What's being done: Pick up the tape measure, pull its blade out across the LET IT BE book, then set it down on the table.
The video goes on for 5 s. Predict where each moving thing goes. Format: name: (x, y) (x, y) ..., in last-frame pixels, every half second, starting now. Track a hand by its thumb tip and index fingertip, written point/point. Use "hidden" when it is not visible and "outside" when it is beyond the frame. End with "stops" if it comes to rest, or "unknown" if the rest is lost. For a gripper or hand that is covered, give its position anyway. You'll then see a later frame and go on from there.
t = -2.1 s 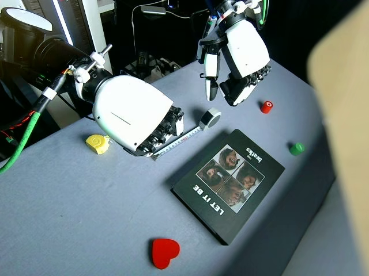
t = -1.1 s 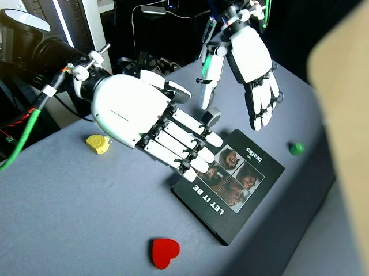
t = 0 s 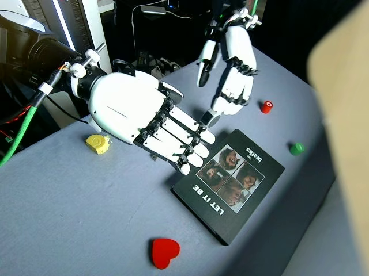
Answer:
grey tape measure: (210, 118) (210, 118) (210, 118) (210, 118) (210, 118) (210, 118) (208, 117) (216, 113) (239, 109) (258, 112) (258, 110)
left robot hand: (182, 98)/(214, 141) (182, 96)/(214, 138) (181, 94)/(214, 135) (182, 93)/(214, 133) (181, 92)/(214, 133) (180, 93)/(213, 133) (180, 93)/(213, 132) (189, 90)/(225, 129) (210, 83)/(254, 121) (234, 112)/(253, 133) (232, 125)/(253, 146)
right robot hand: (200, 87)/(214, 113) (202, 95)/(215, 119) (203, 103)/(215, 125) (204, 107)/(216, 129) (206, 110)/(217, 131) (207, 112)/(216, 132) (207, 111)/(214, 129) (215, 107)/(222, 123) (236, 101)/(247, 123) (252, 107)/(262, 126) (251, 105)/(260, 125)

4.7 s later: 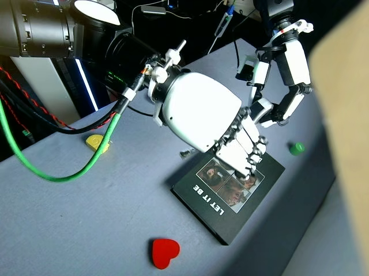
left robot hand: (239, 124)/(262, 145) (228, 126)/(247, 147) (223, 128)/(239, 145) (220, 130)/(233, 144) (223, 132)/(237, 146) (226, 133)/(240, 148) (227, 136)/(239, 151) (227, 137)/(238, 152) (227, 137)/(237, 149) stops
right robot hand: (253, 106)/(262, 125) (250, 105)/(259, 125) (252, 105)/(261, 124) (254, 105)/(263, 124) (256, 105)/(266, 125) (258, 106)/(269, 125) stops

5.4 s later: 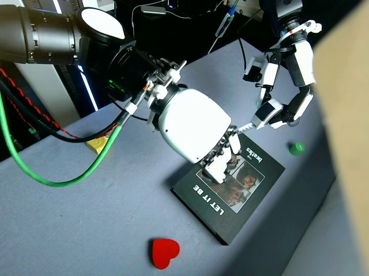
left robot hand: (227, 139)/(236, 152) (225, 140)/(234, 154) (222, 140)/(235, 158) (222, 141)/(236, 157) (225, 140)/(238, 153) (226, 140)/(237, 152) (227, 139)/(236, 149) (226, 141)/(235, 152) (219, 151)/(229, 165) (210, 167)/(221, 183) (202, 191)/(214, 210)

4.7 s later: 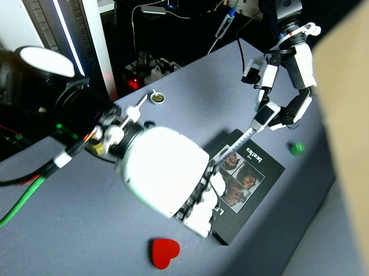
grey tape measure: (265, 116) (266, 117) (265, 117) (265, 118) (265, 118) (264, 116) (269, 114) (280, 126) (287, 127) (284, 126) (280, 126)
left robot hand: (207, 175)/(218, 193) (198, 202)/(212, 221) (189, 227)/(205, 250) (183, 241)/(200, 267) (179, 247)/(196, 272) (191, 226)/(211, 275) (195, 177)/(227, 263) (196, 140)/(238, 212) (195, 113)/(238, 172) (191, 118)/(232, 177) (190, 116)/(231, 172)
right robot hand: (258, 110)/(270, 128) (258, 111)/(271, 129) (257, 111)/(271, 129) (257, 112)/(270, 129) (256, 112)/(270, 129) (258, 109)/(270, 128) (264, 108)/(275, 125) (273, 120)/(286, 136) (280, 121)/(292, 136) (277, 120)/(290, 135) (273, 120)/(286, 135)

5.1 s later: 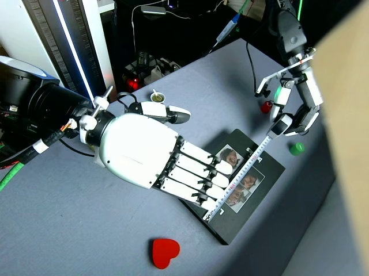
grey tape measure: (280, 126) (276, 126) (274, 127) (272, 129) (276, 117) (257, 99) (245, 98) (235, 102) (228, 106) (227, 110) (229, 119)
left robot hand: (190, 116)/(231, 171) (188, 118)/(228, 171) (188, 117)/(228, 170) (187, 117)/(227, 168) (186, 118)/(227, 169) (185, 118)/(225, 167) (184, 118)/(224, 166) (184, 118)/(223, 166) (182, 118)/(221, 165) (181, 116)/(219, 162) (172, 105)/(211, 149)
right robot hand: (273, 120)/(285, 135) (268, 121)/(281, 135) (267, 122)/(279, 136) (265, 123)/(277, 137) (268, 112)/(281, 126) (252, 94)/(262, 109) (240, 93)/(249, 108) (230, 97)/(240, 111) (224, 101)/(233, 114) (225, 104)/(236, 116) (243, 105)/(259, 121)

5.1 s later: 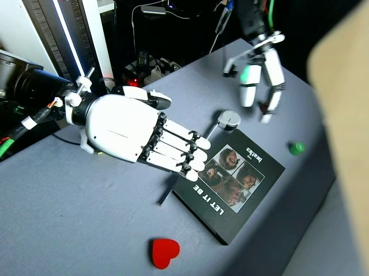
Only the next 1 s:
left robot hand: (171, 103)/(210, 146) (162, 112)/(188, 142) (153, 122)/(165, 139)
right robot hand: (247, 106)/(264, 122) (248, 107)/(270, 115) (250, 107)/(276, 109)

